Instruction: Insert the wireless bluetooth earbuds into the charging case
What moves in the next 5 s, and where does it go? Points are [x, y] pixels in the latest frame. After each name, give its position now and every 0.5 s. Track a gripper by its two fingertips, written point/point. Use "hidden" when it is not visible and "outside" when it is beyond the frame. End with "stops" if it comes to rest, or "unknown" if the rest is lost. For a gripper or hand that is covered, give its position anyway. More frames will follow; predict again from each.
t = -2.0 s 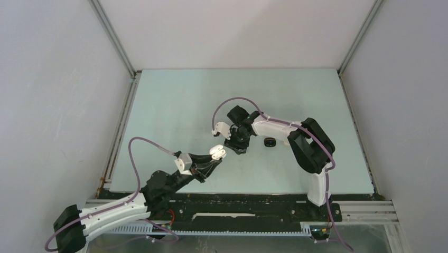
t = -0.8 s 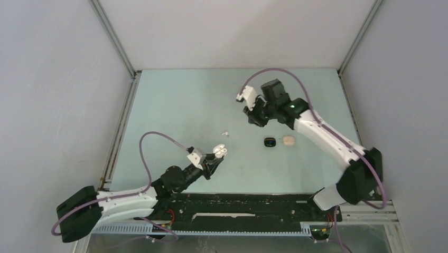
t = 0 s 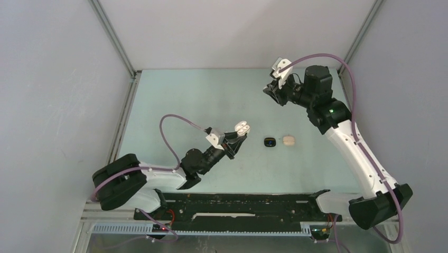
white charging case: [242, 128] [234, 129] [228, 130] [229, 131] [228, 132] [228, 133] stops
white earbud: [265, 89] [251, 108] [238, 123] [234, 126] [233, 128] [231, 130] [231, 131] [230, 132] [230, 132] stops
robot's left gripper: [244, 133]/[246, 135] [232, 133]/[234, 135] [231, 136]/[233, 138] [232, 137]/[234, 140] [231, 137]/[233, 140] [231, 138]/[234, 141] [231, 139]/[233, 142] [231, 139]/[233, 142] [229, 139]/[231, 142] stops
robot's right gripper: [264, 89]/[266, 86] [249, 119]/[250, 115] [235, 121]/[237, 118] [232, 124]/[234, 121] [232, 127]/[233, 124] [230, 128]/[232, 125] [230, 130]/[231, 127] [230, 131]/[231, 128] [229, 130]/[231, 127] [229, 130]/[231, 127] [226, 142]/[235, 122]

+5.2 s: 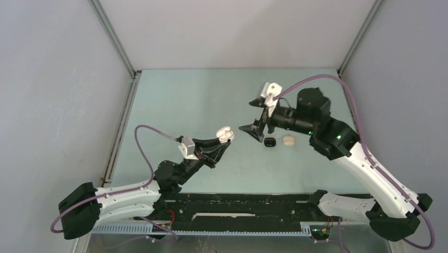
white charging case: [225, 134] [220, 137] [216, 137] [214, 135] [216, 138] [216, 138] [216, 138] [216, 138] [216, 142] [223, 145] [232, 144]
white earbud: [227, 135] [223, 137] [218, 138] [217, 136] [219, 138] [219, 138] [219, 138] [219, 139] [219, 143] [225, 145] [234, 145]
white earbud: hidden hidden [225, 133] [225, 133] [225, 133] hidden hidden hidden [229, 134] [248, 110] hidden
robot's left gripper: [227, 138]/[229, 141] [220, 143]/[222, 145] [218, 142]/[220, 145] [217, 140]/[219, 143] [218, 143]/[220, 145] [217, 143]/[220, 145] [217, 143]/[220, 145] [217, 143]/[219, 146] [217, 148]/[219, 150] [223, 149]/[226, 151] [233, 148]/[235, 151]
robot's right gripper: [239, 127]/[248, 104] [261, 125]/[268, 111] [248, 127]/[253, 123] [228, 131]/[233, 127] [223, 133]/[227, 131] [222, 136]/[225, 134] [221, 135]/[223, 134] [220, 136]/[222, 135] [231, 130]/[232, 128] [250, 107]/[252, 105] [247, 127]/[248, 124]

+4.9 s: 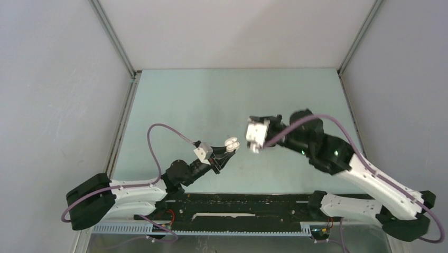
white charging case: [232, 144] [232, 145] [230, 143] [230, 142] [230, 142] [230, 142] [230, 144] [230, 145] [235, 147] [249, 153] [256, 156]
white earbud: [234, 145] hidden hidden hidden hidden hidden hidden hidden [239, 148] [252, 155] [258, 159]
white earbud: hidden [230, 138] [228, 142] [227, 147] [227, 146] [226, 147] [227, 148] [228, 149] [232, 150] [247, 156] [253, 160]
robot's left gripper: [232, 148]/[234, 151] [236, 150]/[238, 153] [233, 147]/[235, 150] [232, 147]/[234, 150] [233, 147]/[235, 151] [232, 148]/[234, 151] [232, 148]/[234, 151] [232, 150]/[234, 153] [234, 151]/[236, 154] [250, 158]/[251, 161] [257, 163]/[258, 166]
robot's right gripper: [249, 119]/[250, 116] [233, 137]/[233, 134] [227, 142]/[227, 139] [228, 148]/[227, 145] [227, 145]/[227, 143] [226, 146]/[226, 144] [227, 149]/[226, 146] [230, 155]/[228, 144] [260, 135]/[263, 117] [265, 160]/[263, 148] [261, 176]/[257, 160]

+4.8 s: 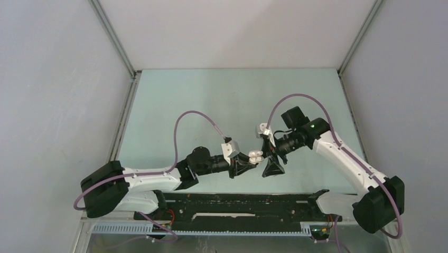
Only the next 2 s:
white charging case: [255, 157] [257, 154] [254, 136] [253, 142] [253, 142]
robot's left gripper: [255, 162]/[256, 165] [260, 162]/[261, 165] [253, 140]/[255, 141] [253, 147]/[256, 146] [226, 144]/[237, 142]
robot's right gripper: [262, 175]/[258, 160] [264, 175]/[262, 156] [272, 140]/[284, 126] [274, 135]/[288, 123] [276, 132]/[292, 121]

